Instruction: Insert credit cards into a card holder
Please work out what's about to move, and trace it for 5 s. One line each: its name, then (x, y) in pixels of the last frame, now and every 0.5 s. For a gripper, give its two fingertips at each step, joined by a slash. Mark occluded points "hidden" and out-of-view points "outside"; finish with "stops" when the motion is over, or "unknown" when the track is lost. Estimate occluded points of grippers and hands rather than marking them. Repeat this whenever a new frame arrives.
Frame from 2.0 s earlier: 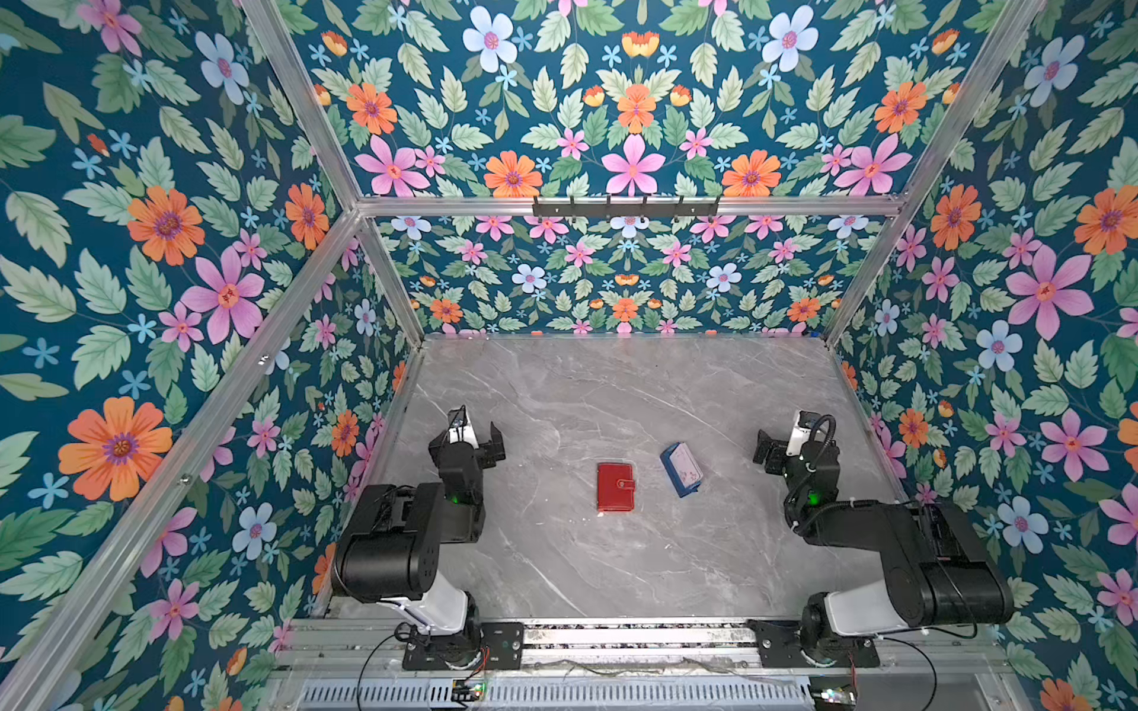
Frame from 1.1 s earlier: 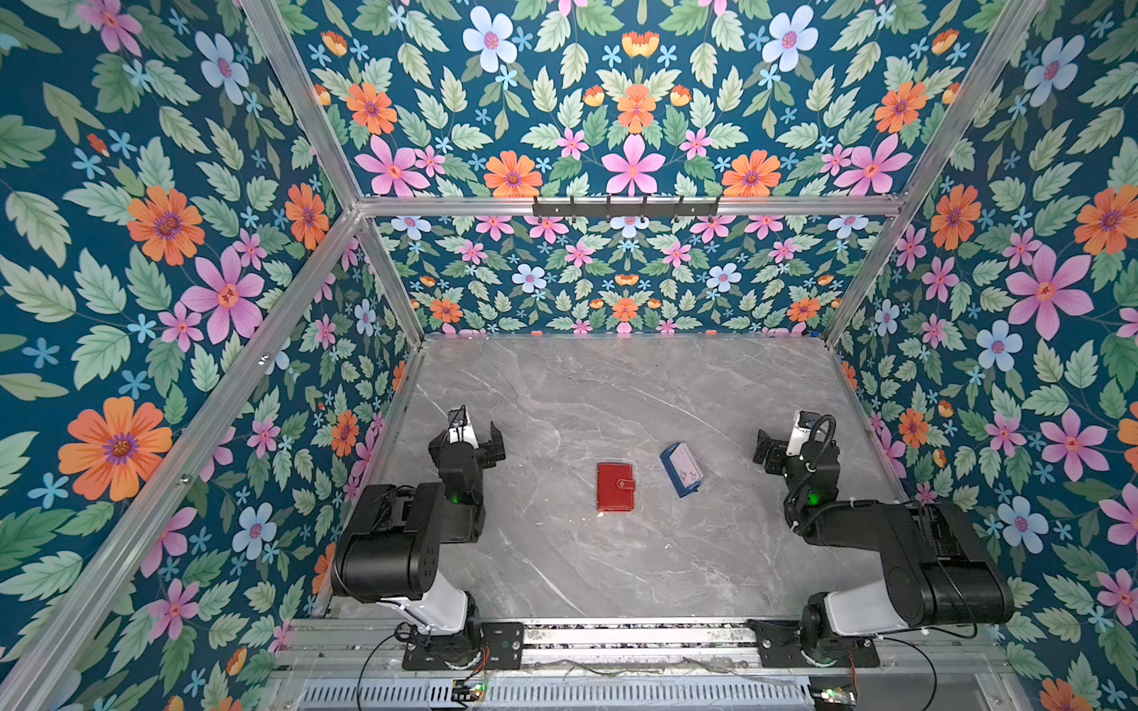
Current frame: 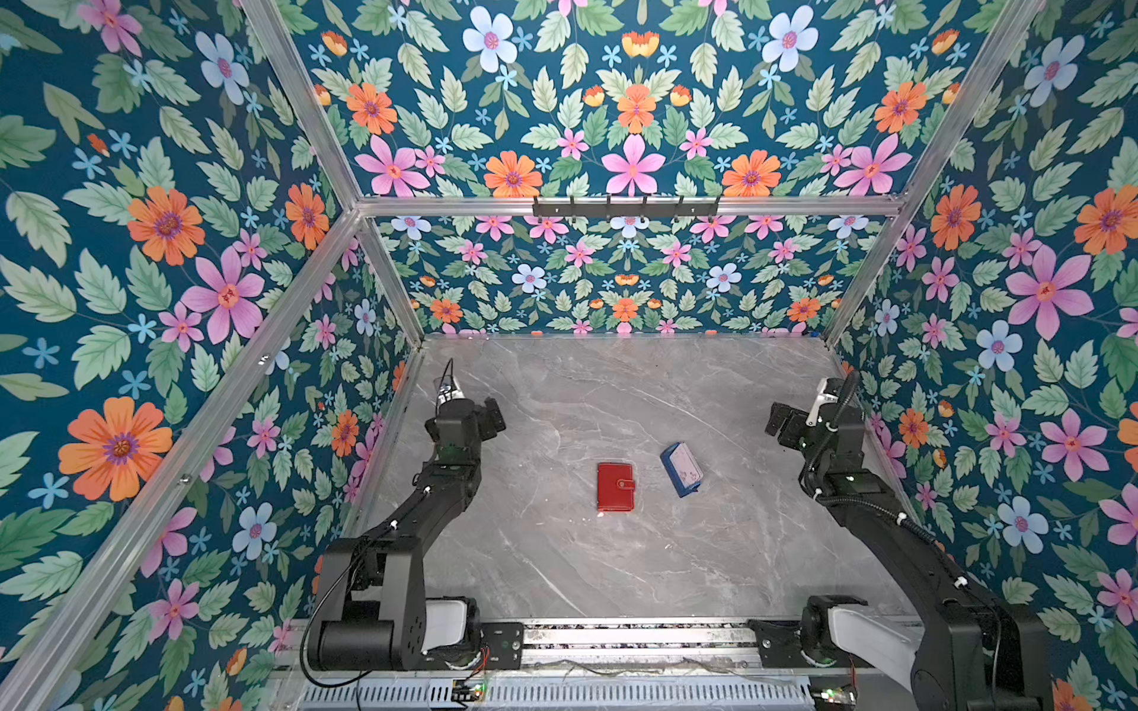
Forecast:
robot's left gripper: (450, 413)/(491, 400) (553, 449)/(579, 447) (580, 478)/(600, 475) (591, 482)/(607, 479) (601, 482)/(606, 481) (607, 478)/(608, 478) (607, 479)/(608, 479) (603, 479)/(604, 479) (593, 472)/(612, 470) (604, 479)/(626, 479) (605, 478)/(624, 478)
robot's right gripper: (773, 406)/(816, 419) (684, 443)/(716, 441) (638, 478)/(647, 476) (629, 481)/(633, 481) (627, 483)/(632, 483) (616, 480)/(627, 479) (619, 483)/(627, 482) (635, 482)/(636, 482) (637, 475)/(637, 475) (627, 466)/(628, 466) (627, 462)/(628, 462)

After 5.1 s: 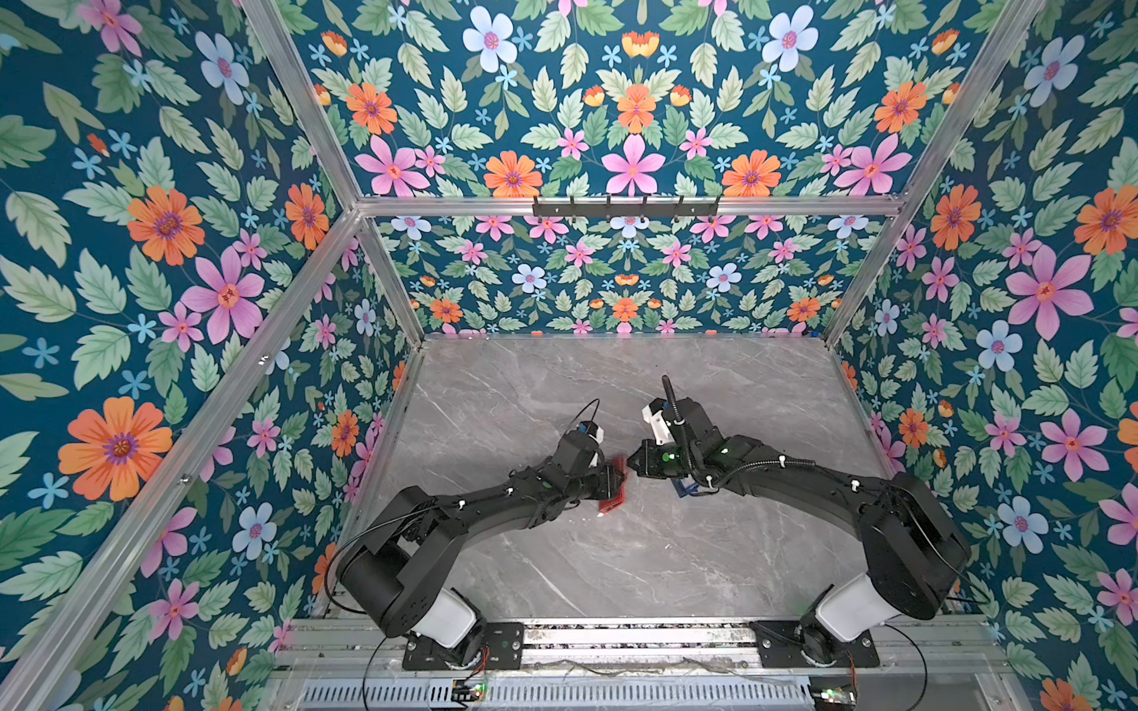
robot's left gripper: (605, 477)/(622, 477) (598, 474)/(614, 474) (607, 473)/(627, 474) (609, 476)/(628, 476) (606, 474)/(621, 474) (599, 473)/(614, 473) (587, 475)/(597, 474) (569, 490)/(580, 489) (551, 485)/(577, 480) (553, 455)/(580, 454) (577, 471)/(601, 474)

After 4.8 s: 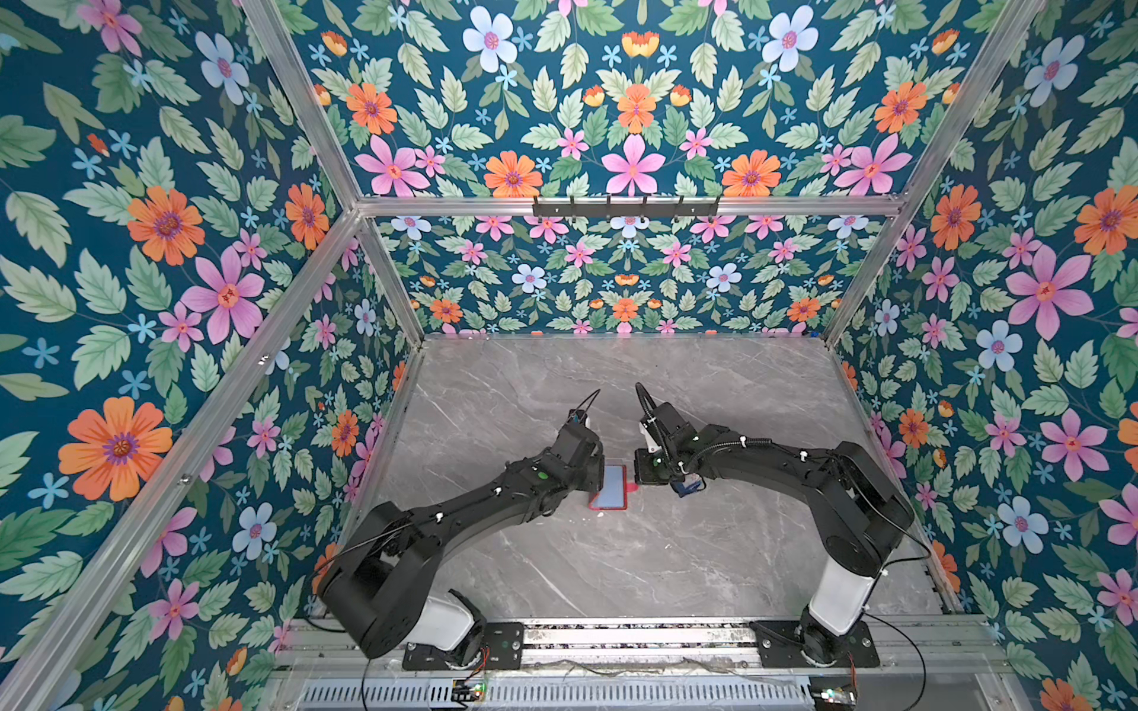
robot's left gripper: (575, 462)/(601, 465) (560, 475)/(581, 477) (549, 487)/(563, 486) (555, 476)/(570, 474) (580, 466)/(596, 466) (595, 481)/(607, 480) stops

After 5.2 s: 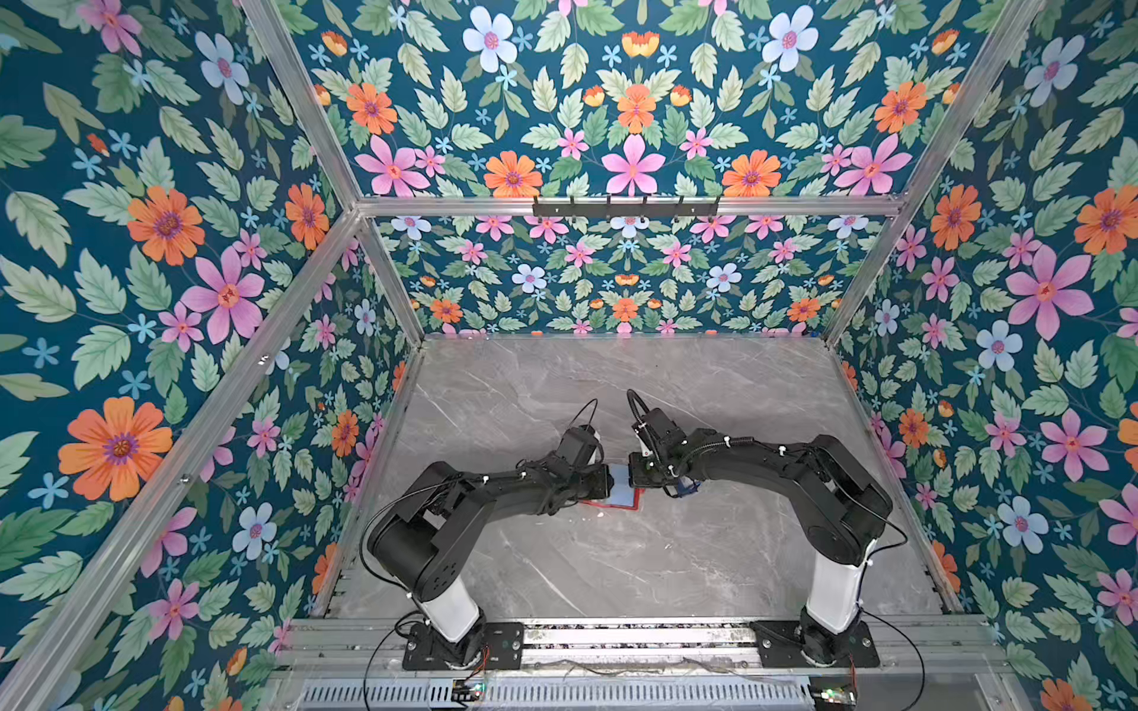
robot's left gripper: (605, 484)/(614, 483) (605, 477)/(615, 477) (608, 482)/(617, 482) (615, 482)/(619, 482) (611, 478)/(611, 478) (607, 476)/(607, 476) (607, 476)/(607, 476) (589, 466)/(601, 465) (585, 474)/(591, 473) (580, 482)/(586, 482) (604, 451)/(614, 450)
robot's right gripper: (634, 479)/(634, 479) (633, 479)/(634, 479) (633, 479)/(634, 479) (633, 479)/(634, 479) (645, 473)/(649, 473) (635, 480)/(639, 480) (623, 483)/(626, 483) (604, 479)/(613, 480) (597, 481)/(605, 482) (601, 475)/(609, 476) (644, 454)/(656, 454)

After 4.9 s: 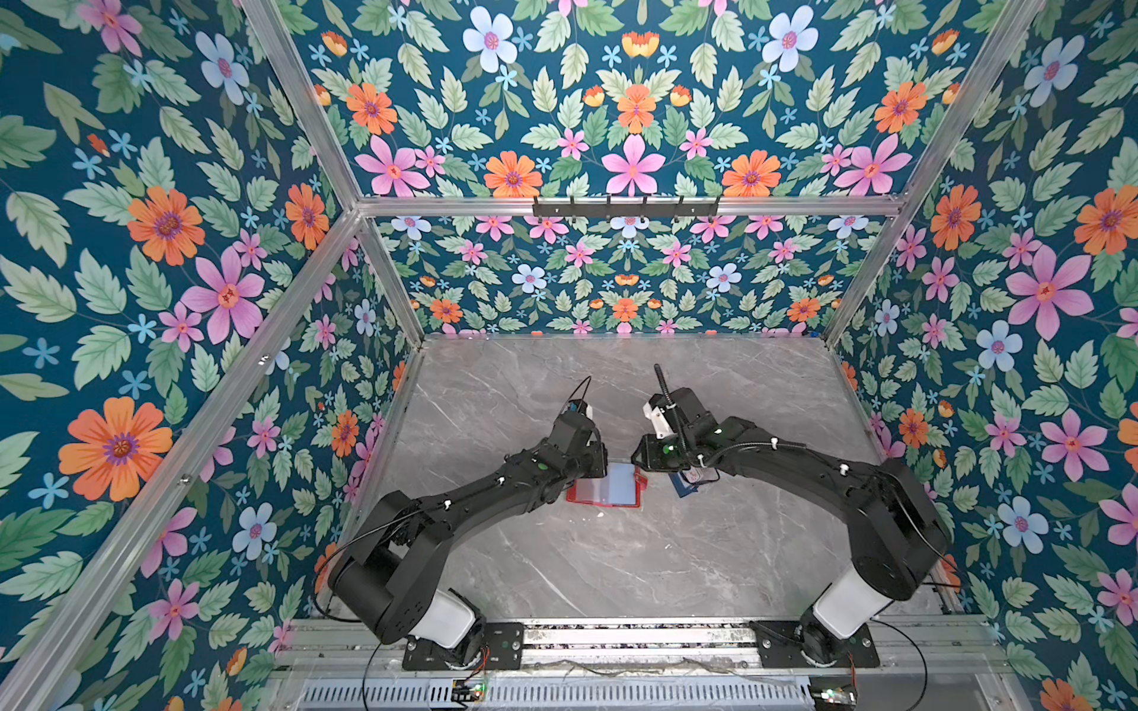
robot's left gripper: (597, 453)/(606, 453) (644, 452)/(660, 453) (662, 460)/(677, 461) (661, 467)/(675, 467) (665, 467)/(675, 467) (665, 466)/(675, 466) (665, 466)/(674, 466) (665, 466)/(674, 466) (665, 466)/(675, 466) (665, 465)/(675, 465) (666, 447)/(682, 449)
robot's right gripper: (632, 459)/(642, 460) (685, 456)/(708, 457) (682, 456)/(704, 456) (682, 461)/(701, 460) (684, 463)/(701, 463) (687, 461)/(702, 460) (689, 462)/(702, 460) (692, 461)/(703, 460) (696, 460)/(701, 459) (699, 457)/(699, 457) (699, 451)/(699, 451)

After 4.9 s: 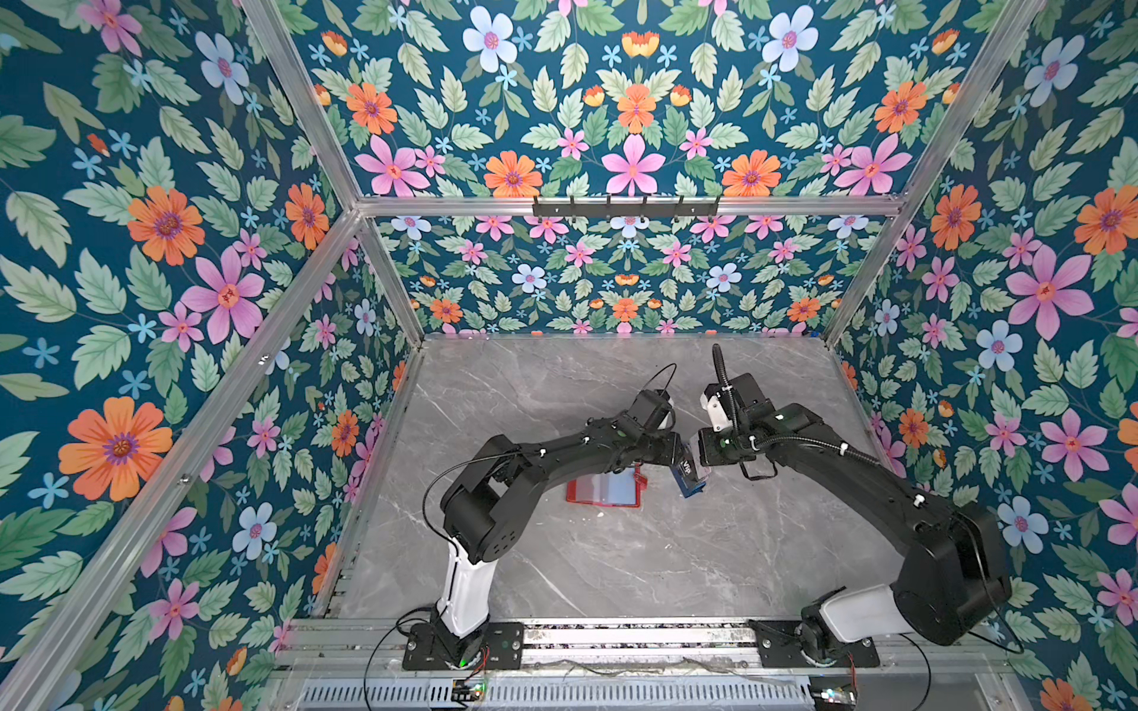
pale pink credit card: (693, 451) (662, 459) (635, 466) (621, 471) (615, 476) (613, 480) stops
robot's left gripper: (667, 450)/(683, 452) (615, 454)/(631, 455) (553, 477)/(568, 475) (563, 482)/(574, 480) (571, 489)/(571, 489) stops
robot's right gripper: (701, 452)/(702, 452) (669, 458)/(670, 458) (632, 464)/(633, 464) (624, 469)/(624, 469) (619, 473)/(619, 473) (617, 476)/(617, 477) stops

